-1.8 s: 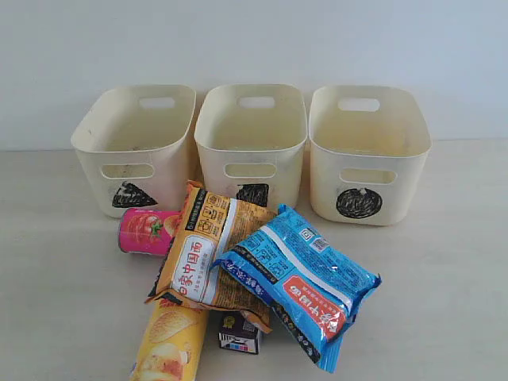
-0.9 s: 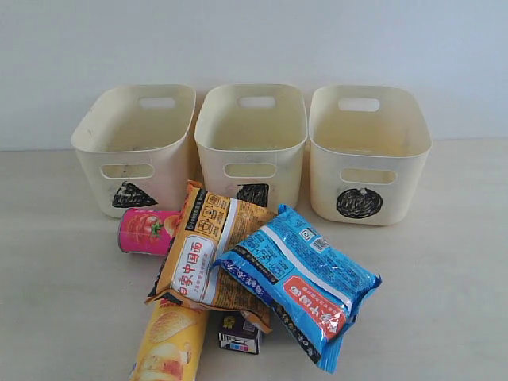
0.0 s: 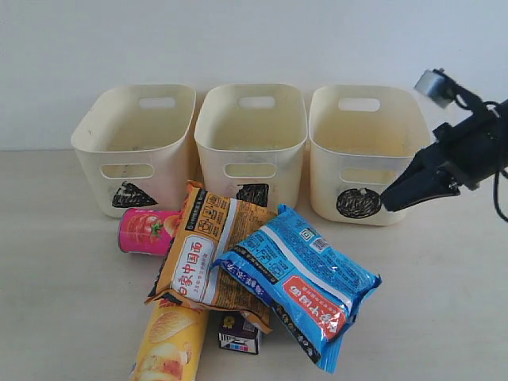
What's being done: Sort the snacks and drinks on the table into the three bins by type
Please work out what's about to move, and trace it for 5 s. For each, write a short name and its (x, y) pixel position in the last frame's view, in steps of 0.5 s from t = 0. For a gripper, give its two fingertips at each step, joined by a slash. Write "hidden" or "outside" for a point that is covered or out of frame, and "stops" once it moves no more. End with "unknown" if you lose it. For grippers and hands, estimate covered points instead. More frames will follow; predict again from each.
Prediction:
blue noodle packet: (298, 281) (298, 281) (297, 283) (296, 284) (306, 272) (313, 243) (316, 172) (342, 54) (358, 87) (360, 129) (357, 154)
robot's right gripper: (382, 202)/(385, 202) (310, 234)/(334, 215) (309, 266)/(331, 250) (308, 274)/(321, 266) (322, 255)/(322, 255) (331, 230)/(331, 229) (334, 164)/(335, 164) (355, 45)/(356, 45) (369, 85)/(370, 84) (350, 107)/(389, 88) (346, 87)/(373, 73)

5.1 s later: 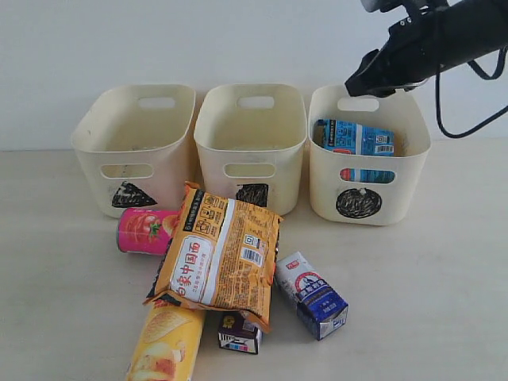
orange noodle packet: (219, 254) (219, 254) (219, 254) (219, 254) (219, 254) (219, 254) (219, 254) (219, 254) (216, 253) (215, 246) (232, 231)
pink chip can: (193, 234) (193, 234) (193, 234) (193, 234) (193, 234) (193, 234) (193, 234) (193, 234) (193, 234) (194, 231) (200, 224)
yellow chip can: (175, 321) (175, 321) (175, 321) (175, 321) (175, 321) (175, 321) (175, 321) (175, 321) (171, 321) (165, 319) (165, 318)
robot's right gripper: (345, 90)/(363, 80) (342, 143)/(342, 143) (269, 227)/(269, 227) (256, 279)/(256, 279) (242, 266)/(242, 266) (214, 332)/(247, 261) (220, 329)/(250, 251) (217, 321)/(244, 244) (201, 311)/(228, 239) (208, 296)/(230, 230) (237, 261)/(247, 234)

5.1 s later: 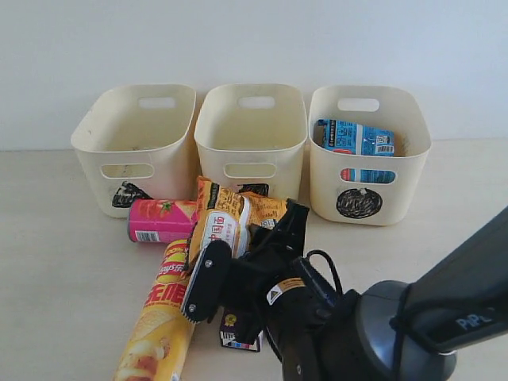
orange noodle packet: (237, 228) (231, 178) (268, 79) (341, 41) (361, 60) (348, 103) (334, 138) stops
pink chip can: (201, 222) (195, 237) stops
robot's right gripper: (241, 255)/(250, 231) (240, 217)/(254, 191) (276, 124)/(297, 101) (334, 58)/(356, 46) (356, 73)/(374, 71) (345, 101)/(364, 104) (349, 101)/(389, 102) (404, 91)/(404, 90) (356, 175)/(356, 175) (305, 254)/(305, 254) (288, 299)/(326, 251)

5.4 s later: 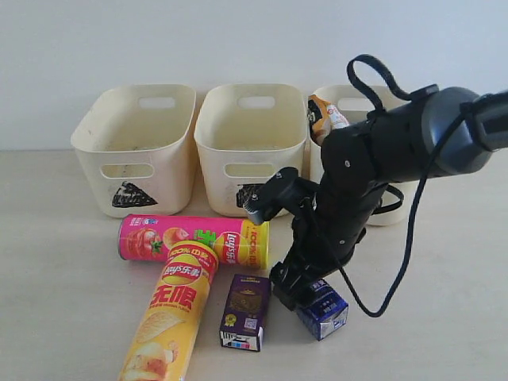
blue and white milk carton: (310, 295) (314, 290) (331, 250) (291, 169) (250, 88) (254, 98) (230, 162) stops
robot's right gripper: (287, 302)/(322, 258) (296, 301)/(314, 280) (312, 268)/(329, 243) (258, 136)/(280, 115) (231, 99)/(253, 80) (237, 105)/(257, 88) (229, 114)/(259, 89) (267, 103)/(272, 99) (292, 183)/(292, 183) (259, 258)/(260, 258) (226, 303)/(280, 290)

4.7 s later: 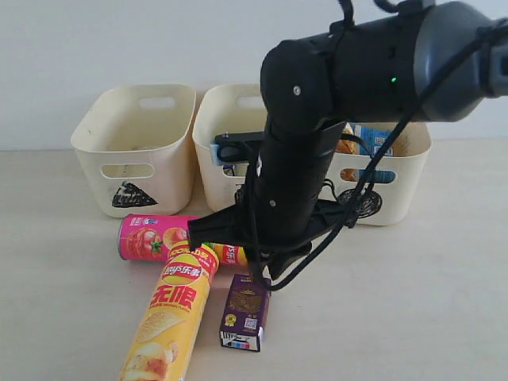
purple drink carton: (245, 313) (245, 313) (248, 313) (275, 325) (268, 231) (260, 136) (258, 112) (260, 135) (262, 157) stops
robot's right gripper: (254, 270)/(266, 268) (212, 299)/(274, 286) (221, 322)/(279, 307) (258, 337)/(288, 325) (272, 287)/(298, 265) (230, 130)/(256, 113) (239, 108)/(261, 97) (252, 124)/(275, 113) (346, 142)/(346, 142) (454, 138)/(454, 138) (504, 117)/(505, 117)

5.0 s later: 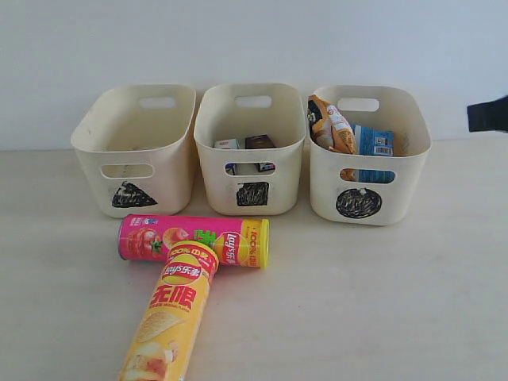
robot's right gripper: (504, 117)/(505, 117) outside outside outside outside outside outside outside stops

